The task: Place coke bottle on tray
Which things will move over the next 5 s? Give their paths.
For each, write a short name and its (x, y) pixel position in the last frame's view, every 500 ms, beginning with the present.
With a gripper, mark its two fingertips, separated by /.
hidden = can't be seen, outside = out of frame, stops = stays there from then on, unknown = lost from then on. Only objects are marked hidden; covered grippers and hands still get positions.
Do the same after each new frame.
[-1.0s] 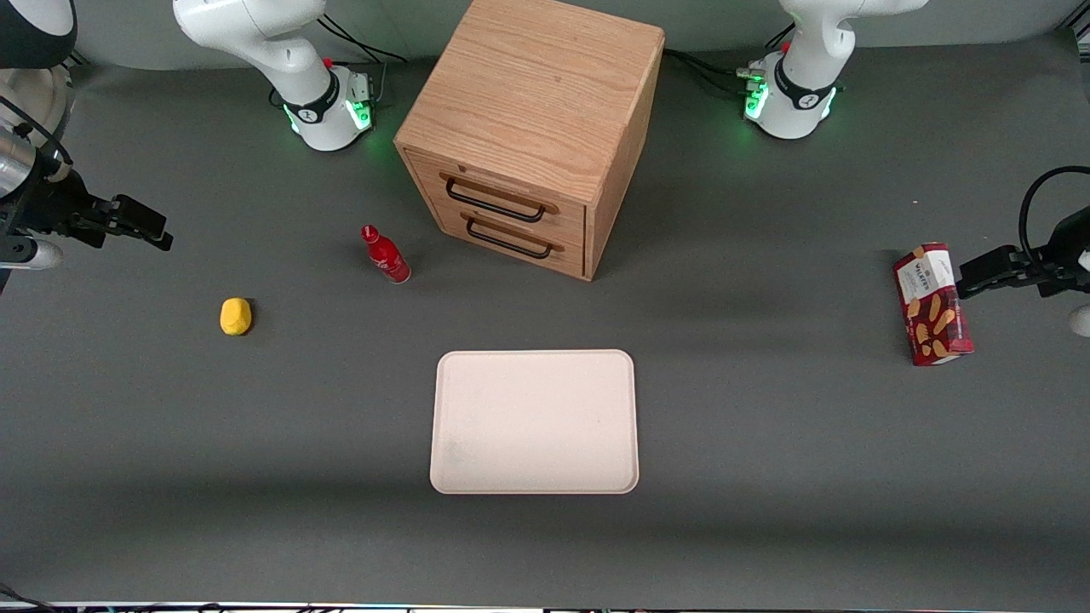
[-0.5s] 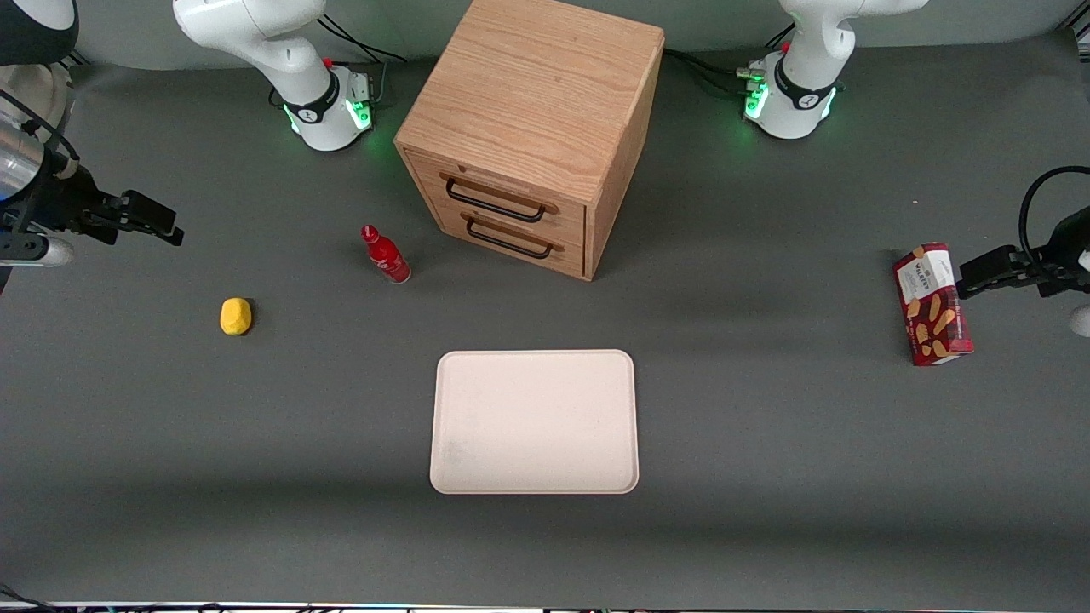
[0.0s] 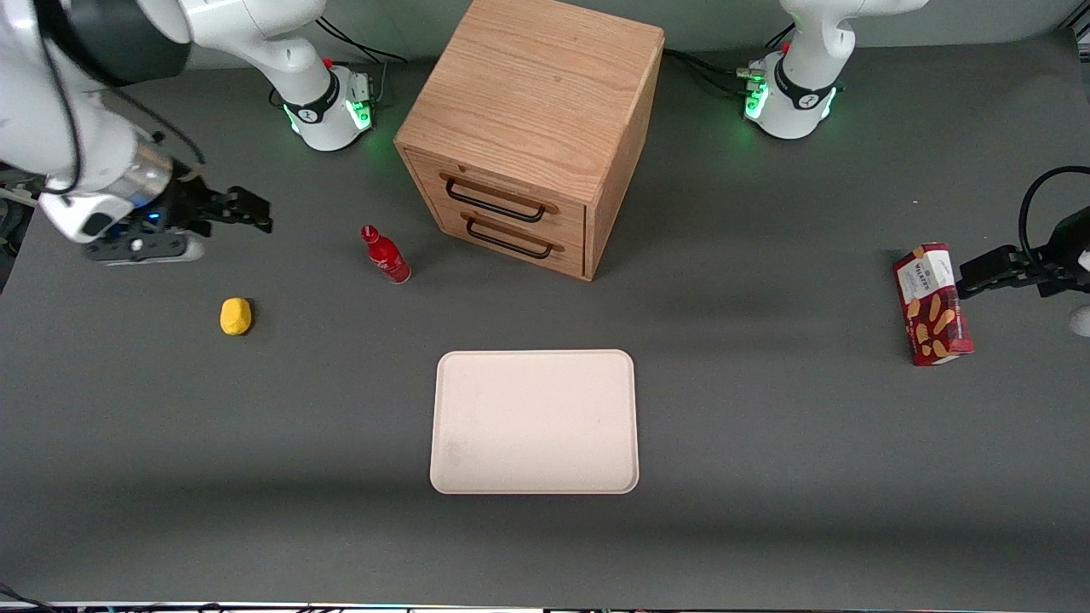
red coke bottle: (387, 255) (387, 255) (387, 255) (387, 255) (387, 255) (387, 255) (385, 255) (368, 257) (344, 278) (332, 331) (346, 383)
gripper: (212, 231)/(268, 227) (288, 218)/(340, 214) (327, 232)/(375, 228) (343, 240)/(389, 236) (350, 242)/(394, 238) (366, 244)/(383, 242) (365, 242)/(382, 240) (347, 239)/(366, 237) (302, 257)/(323, 254) (274, 297)/(298, 294) (317, 391)/(341, 388)

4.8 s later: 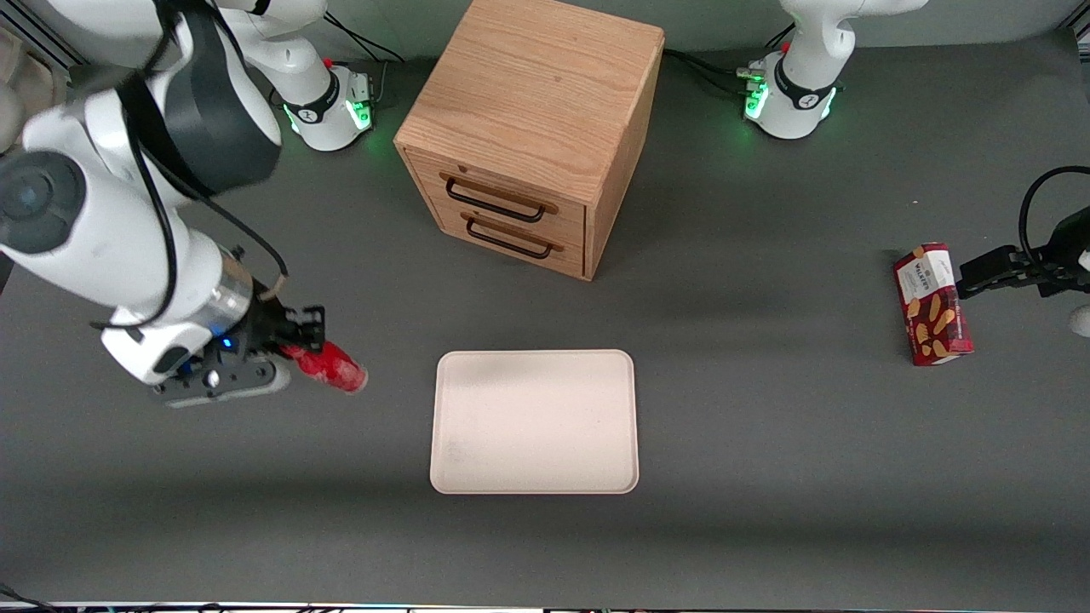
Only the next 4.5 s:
red coke bottle: (325, 364) (383, 417) (434, 461) (453, 460) stops
gripper: (294, 352)/(318, 348) (370, 442)/(391, 438) (409, 454)/(429, 449) (429, 452)/(448, 447) (431, 452)/(450, 447) (415, 467)/(466, 452) (412, 470)/(464, 454) (340, 429)/(396, 420) (199, 288)/(256, 289) (144, 198)/(207, 200)

